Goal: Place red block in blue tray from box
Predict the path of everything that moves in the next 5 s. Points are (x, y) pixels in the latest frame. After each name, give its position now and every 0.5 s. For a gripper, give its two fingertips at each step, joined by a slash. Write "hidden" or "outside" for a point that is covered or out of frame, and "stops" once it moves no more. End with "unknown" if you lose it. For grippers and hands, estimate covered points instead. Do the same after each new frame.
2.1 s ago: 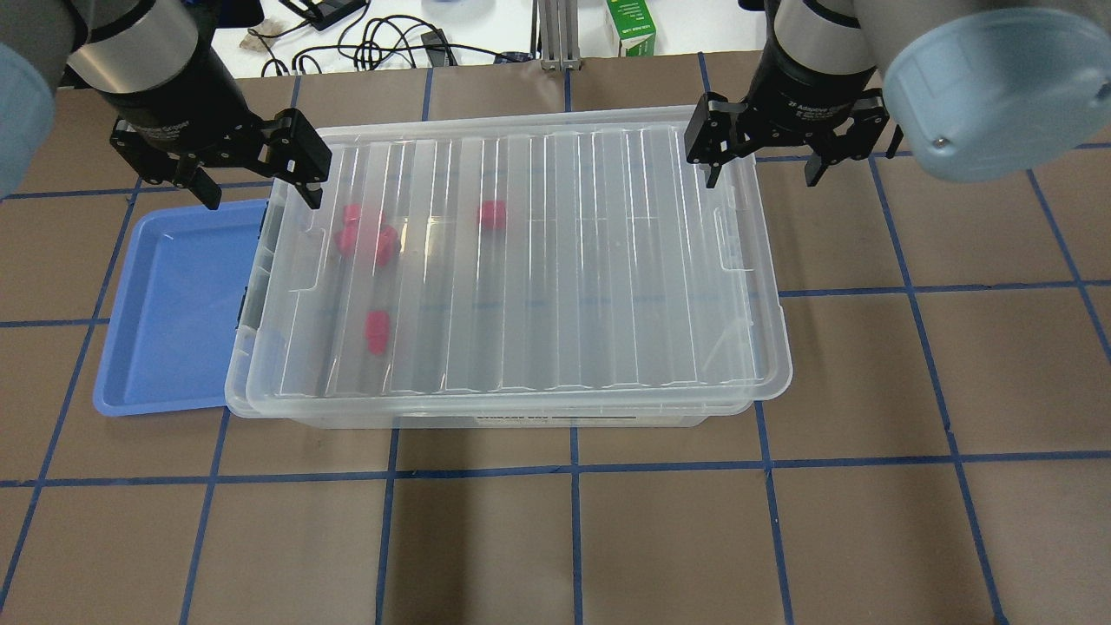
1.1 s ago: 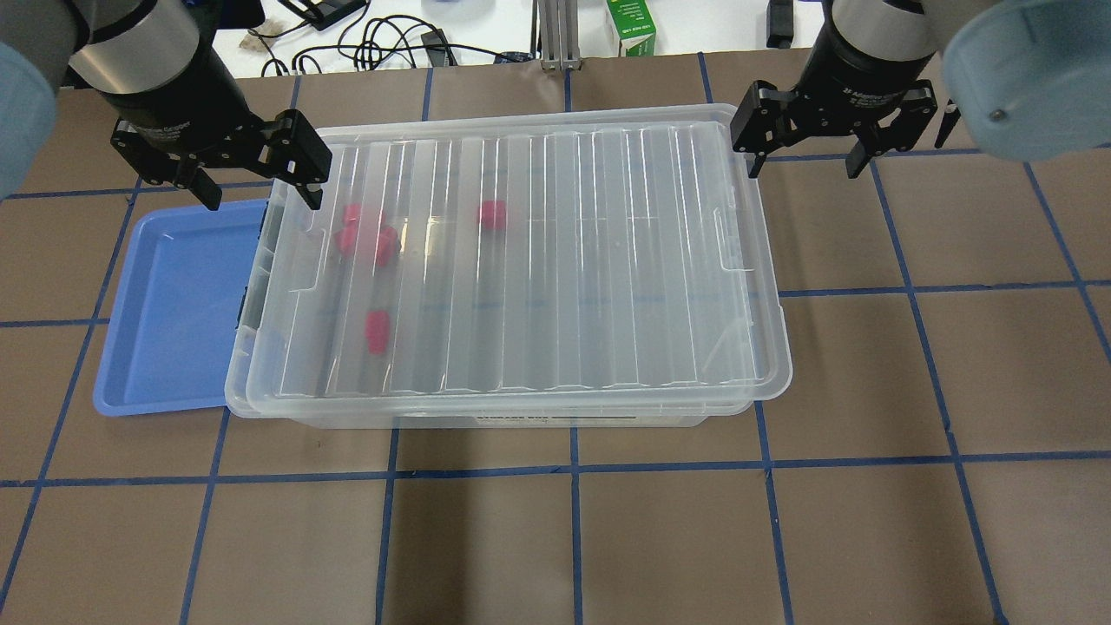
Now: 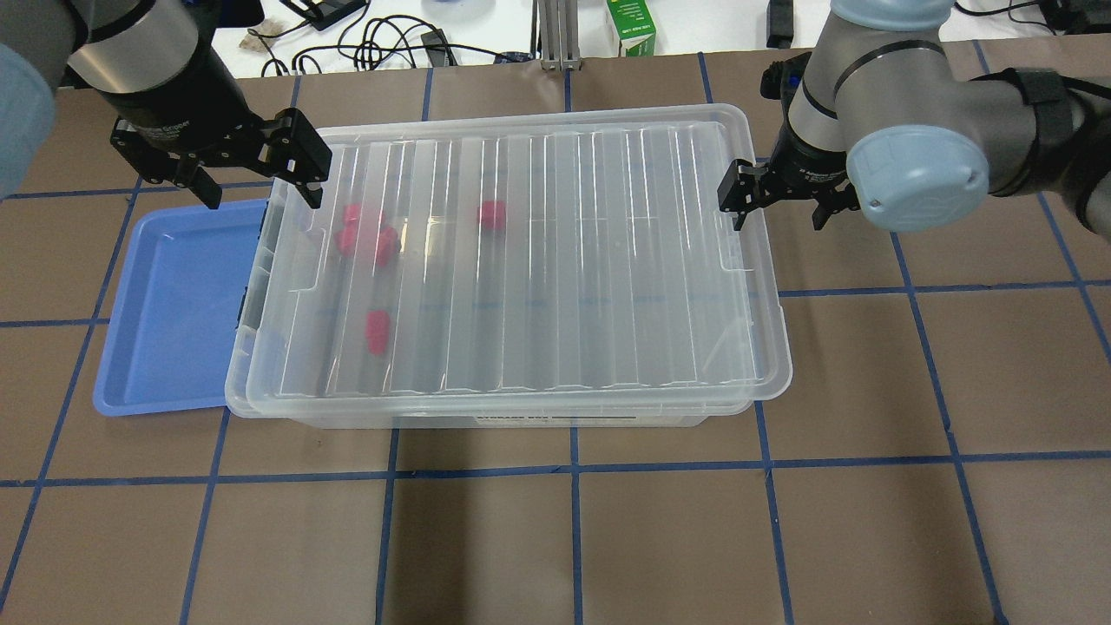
clear plastic lid: (517, 255) (549, 254) (583, 254) (622, 252) (650, 251) (673, 250) stops
robot's left gripper: (223, 202)/(315, 200) (223, 201)/(315, 199) (222, 201)/(315, 199) (223, 200)/(315, 198) (223, 199)/(315, 197) (222, 200)/(314, 198) (236, 213)/(325, 211) (283, 228)/(361, 225) (315, 281)/(384, 275) (330, 308)/(396, 301) (337, 326)/(399, 319)
robot's right gripper: (744, 221)/(818, 221) (781, 222)/(858, 217) (813, 214)/(894, 207) (859, 212)/(942, 206) (882, 209)/(966, 204) (905, 208)/(990, 203) (910, 200)/(997, 196) (847, 136)/(935, 144) (757, 131)/(849, 145) (760, 136)/(853, 149) (766, 139)/(860, 149)

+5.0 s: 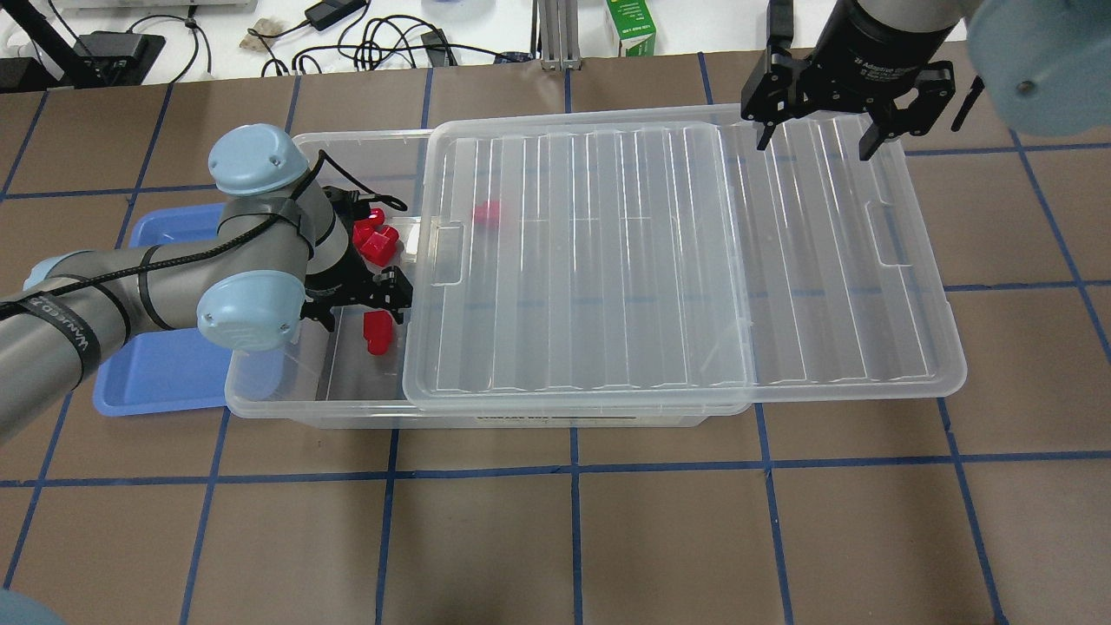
clear plastic lid: (677, 250) (677, 250) (677, 250) (677, 250) (677, 250) (677, 250) (677, 250) (677, 250) (677, 250) (652, 251) (626, 252)
red block: (377, 332) (376, 332) (373, 334) (365, 309) (338, 264) (265, 221) (195, 225) (160, 269) (199, 305) stops
robot's left gripper: (337, 326)/(399, 319) (347, 336)/(405, 328) (369, 338)/(391, 334) (360, 306)/(384, 303) (323, 251)/(349, 248) (262, 212)/(291, 209) (169, 225)/(197, 224) (164, 272)/(188, 271) (180, 305)/(204, 302) (151, 282)/(208, 278) (160, 214)/(232, 211)
robot's right gripper: (766, 139)/(860, 149) (767, 142)/(862, 151) (769, 144)/(863, 152) (767, 144)/(861, 153) (765, 143)/(859, 153) (766, 143)/(860, 152) (773, 142)/(867, 151) (868, 143)/(961, 148) (961, 190)/(1057, 187) (966, 246)/(1058, 241) (938, 257)/(1026, 251)

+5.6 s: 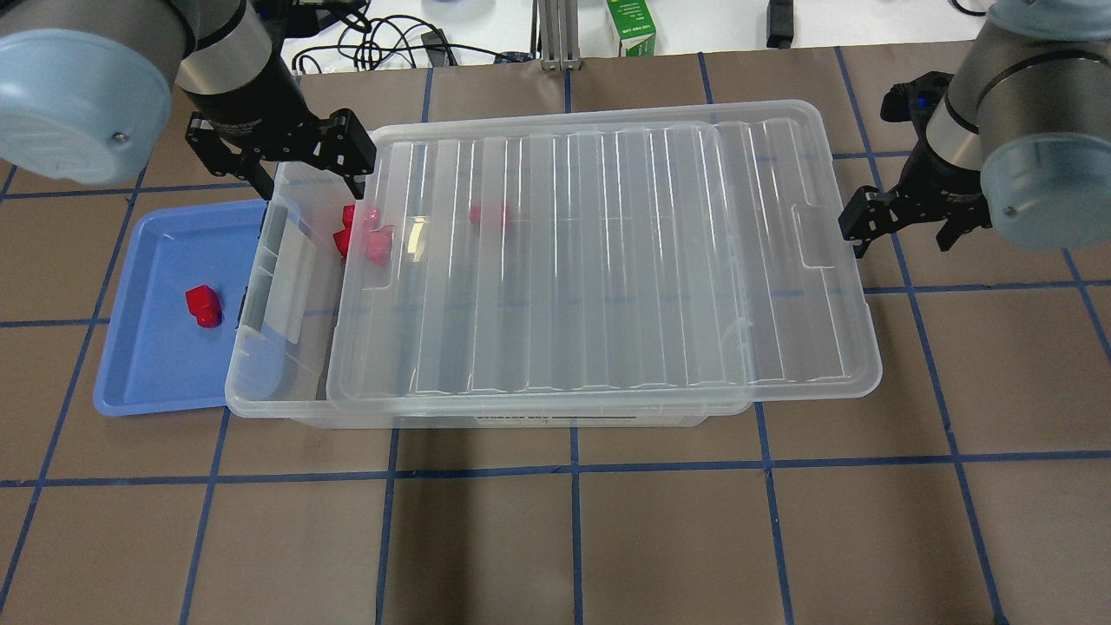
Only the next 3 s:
clear plastic lid: (597, 254) (562, 255) (530, 257) stops
robot's left gripper: (272, 194)/(355, 192) (278, 198)/(364, 197) (273, 195)/(361, 195) (252, 189)/(342, 188) (234, 193)/(325, 192) stops
robot's right gripper: (864, 248)/(943, 242) (808, 244)/(885, 235) (784, 245)/(860, 236) (785, 215)/(864, 206) (766, 155)/(858, 150) (756, 143)/(850, 141) (755, 142)/(849, 141)

